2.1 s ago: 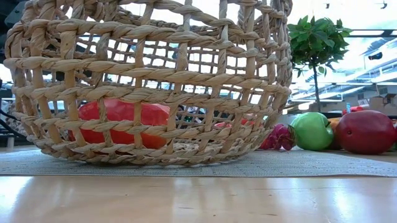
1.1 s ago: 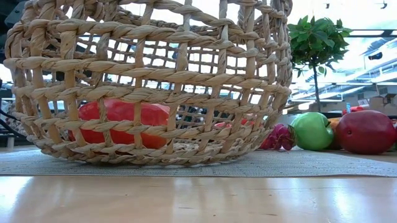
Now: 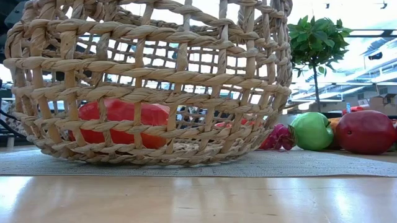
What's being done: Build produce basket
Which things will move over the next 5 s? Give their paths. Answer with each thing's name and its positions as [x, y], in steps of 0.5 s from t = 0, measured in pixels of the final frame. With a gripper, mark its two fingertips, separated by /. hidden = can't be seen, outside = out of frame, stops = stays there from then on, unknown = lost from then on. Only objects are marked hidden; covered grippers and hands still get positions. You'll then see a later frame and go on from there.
yellow bell pepper: hidden [148, 2] [153, 23] [158, 44] [163, 62] [179, 87] [196, 112] [207, 126] stops
black robot gripper: outside outside outside outside [149, 66]/[160, 66] outside outside outside outside outside [282, 46]/[292, 46]

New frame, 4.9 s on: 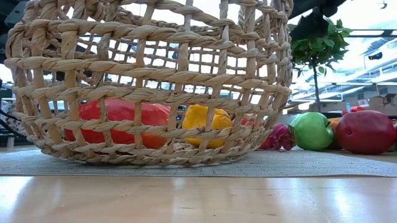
black robot gripper: [282, 43]/[292, 45] [282, 55]/[293, 53] [278, 76]/[293, 71] [290, 101]/[307, 99] [297, 118]/[314, 119] [297, 125]/[312, 126] [269, 75]/[284, 77] [242, 24]/[255, 28] outside outside outside

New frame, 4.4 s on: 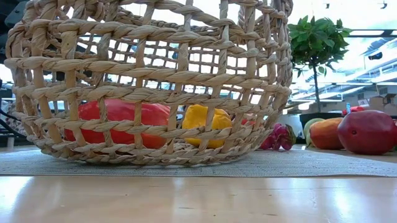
green apple: hidden hidden hidden hidden hidden [156, 32] [155, 57] [156, 111] [156, 123] stops
red and yellow mango: [118, 125] [118, 125] [118, 125] [118, 125] [118, 125] [118, 125] [118, 125] [118, 123] [106, 124] [97, 125] [99, 125]
black robot gripper: outside outside outside outside outside [153, 29]/[163, 33] [148, 48]/[159, 52] outside outside [268, 43]/[283, 48] [307, 76]/[312, 71]

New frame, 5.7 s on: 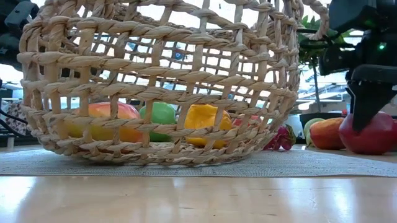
dark red pomegranate: [368, 132] [365, 131] [352, 117] [314, 71] [280, 36] [264, 15] hidden hidden hidden hidden hidden
woven basket: [161, 78] [159, 78] [155, 78] stops
black robot gripper: [356, 132]/[352, 124] [351, 131]/[349, 125] [337, 112]/[339, 110] [301, 62]/[308, 65] [268, 27]/[277, 32] [251, 7]/[262, 12] outside outside outside outside outside

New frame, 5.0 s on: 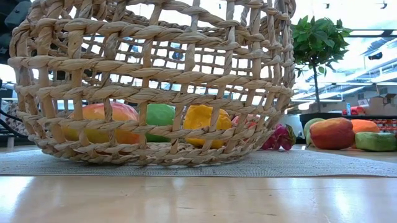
dark red pomegranate: hidden hidden [162, 21] [178, 69] [194, 118] [202, 117] [211, 117] [220, 117] stops
black robot gripper: outside outside outside outside [131, 19]/[153, 30] outside outside outside [298, 71]/[313, 74] [316, 113]/[331, 111] [321, 132]/[335, 128]

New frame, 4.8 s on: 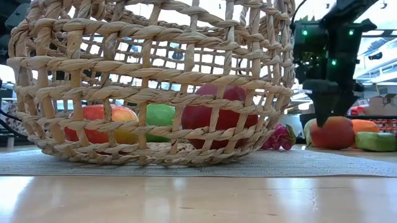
red-orange fruit: [332, 133] [333, 133] [300, 90] [273, 56] hidden hidden hidden hidden hidden hidden hidden
black robot gripper: [320, 128]/[336, 124] [323, 138]/[335, 134] [291, 94]/[303, 94] [265, 59]/[278, 62] outside outside outside outside outside outside outside

